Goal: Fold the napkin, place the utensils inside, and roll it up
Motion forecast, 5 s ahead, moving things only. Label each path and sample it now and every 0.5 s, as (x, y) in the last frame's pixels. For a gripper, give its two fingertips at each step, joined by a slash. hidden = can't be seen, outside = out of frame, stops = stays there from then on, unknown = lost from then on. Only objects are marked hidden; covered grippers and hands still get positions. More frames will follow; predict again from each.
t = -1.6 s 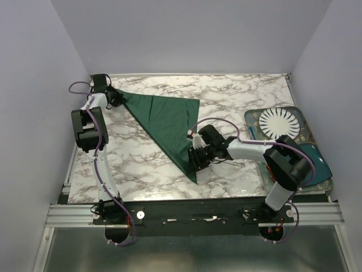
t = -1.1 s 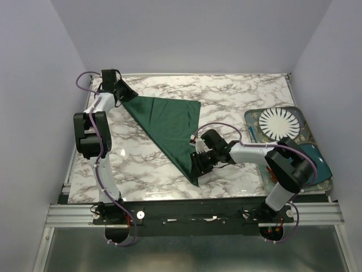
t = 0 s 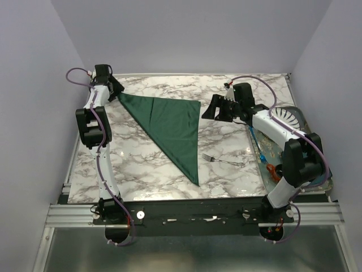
robot's left gripper: (115, 97)/(121, 91) (116, 97)/(117, 96) (115, 96)/(115, 96) (107, 93)/(116, 83) (155, 116)/(155, 116) (153, 123)/(153, 123) (157, 114)/(157, 114) (193, 131)/(197, 131) (206, 153)/(211, 154) (201, 150)/(207, 152) (202, 154)/(204, 155)
robot's right gripper: (202, 117)/(214, 119) (201, 114)/(212, 116) (196, 106)/(206, 109) (188, 115)/(200, 114) (189, 169)/(190, 169) (193, 180)/(194, 180) (198, 159)/(208, 155) (224, 156)/(236, 159) (230, 147)/(243, 149) stops

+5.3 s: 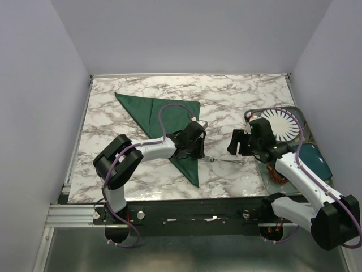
silver fork: (222, 160) (227, 162) (209, 147) (209, 157) (206, 156) (197, 149) (171, 124) (164, 127) (158, 130) (153, 132) (153, 132)
robot's left gripper: (203, 155)/(204, 156) (207, 154)/(207, 154) (193, 137)/(193, 137) (194, 146)/(194, 146) (190, 143)/(190, 143) (182, 134)/(183, 134) (131, 100)/(141, 99) (129, 116)/(138, 115) stops
robot's right gripper: (229, 148)/(242, 148) (227, 147)/(239, 146) (213, 153)/(224, 147) (205, 158)/(213, 150) (206, 157)/(208, 155) (198, 152)/(198, 152) (170, 124)/(170, 124) (151, 129)/(151, 129) stops

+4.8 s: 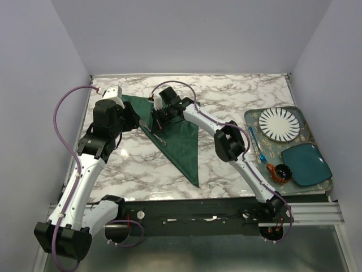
robot's left gripper: (130, 118)/(138, 116) (129, 117)/(138, 116) (129, 117)/(138, 116) (129, 117)/(137, 116) (125, 117)/(141, 111) (121, 109)/(125, 103) (115, 105)/(116, 101) (110, 99)/(110, 95) (113, 95)/(113, 91) (114, 94)/(114, 94) (119, 93)/(119, 93)
robot's right gripper: (152, 133)/(152, 133) (152, 132)/(152, 132) (152, 132)/(152, 132) (152, 132)/(154, 132) (156, 130)/(160, 129) (185, 128)/(192, 126) (196, 137)/(203, 135) (198, 138)/(206, 135) (198, 137)/(205, 134) (198, 136)/(205, 133) (199, 140)/(206, 137)

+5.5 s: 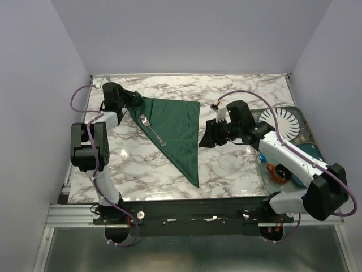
robot's left gripper: (135, 93)/(135, 93) (154, 96)/(154, 96) (163, 106)/(163, 106) (166, 121)/(166, 121) (166, 130)/(166, 130) (165, 135)/(165, 135) (164, 137)/(164, 137) (156, 132)/(162, 130) (176, 141)/(179, 141) (195, 175)/(199, 181) (193, 178)/(198, 187)
robot's right gripper: (200, 144)/(207, 142) (201, 148)/(208, 145) (201, 150)/(208, 147) (200, 150)/(207, 147) (200, 151)/(207, 149) (199, 152)/(206, 150) (199, 153)/(205, 151) (199, 153)/(205, 151) (211, 143)/(220, 142) (223, 143)/(233, 143) (222, 145)/(233, 145)

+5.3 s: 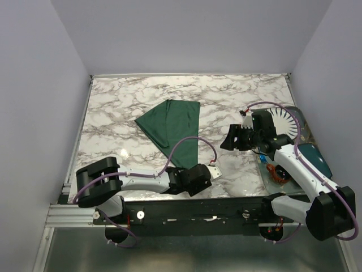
dark green cloth napkin: (176, 133) (176, 133) (174, 128) (172, 124) stops
robot's left gripper: (193, 179)/(198, 187) (196, 177)/(196, 177) (178, 137)/(178, 137) (158, 123)/(158, 123) (148, 115)/(148, 115) (146, 114)/(146, 114) (144, 115)/(144, 115) (138, 119)/(142, 116) (136, 115)/(144, 109) (142, 108)/(148, 105) (147, 112)/(150, 111)
robot's right gripper: (222, 146)/(232, 146) (220, 147)/(232, 147) (217, 147)/(231, 147) (217, 146)/(229, 145) (217, 147)/(229, 146) (216, 148)/(227, 147) (213, 145)/(224, 144) (200, 131)/(210, 133) (190, 111)/(198, 113) (187, 110)/(194, 112) (187, 110)/(193, 111)

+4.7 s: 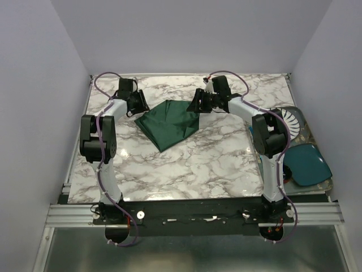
robot's left gripper: (144, 110)/(149, 109) (145, 113)/(150, 112) (148, 112)/(148, 112) (160, 107)/(160, 107) (151, 110)/(155, 109) (148, 112)/(154, 111) (151, 115)/(151, 115) (154, 114)/(156, 114) (151, 116)/(155, 115) (151, 119)/(153, 118) (157, 121)/(157, 121)
robot's right gripper: (187, 110)/(194, 112) (187, 109)/(193, 111) (187, 110)/(193, 111) (190, 108)/(197, 109) (192, 107)/(199, 109) (192, 107)/(199, 109) (192, 107)/(199, 109) (192, 107)/(199, 109) (193, 106)/(199, 108) (193, 107)/(199, 108) (195, 109)/(201, 111)

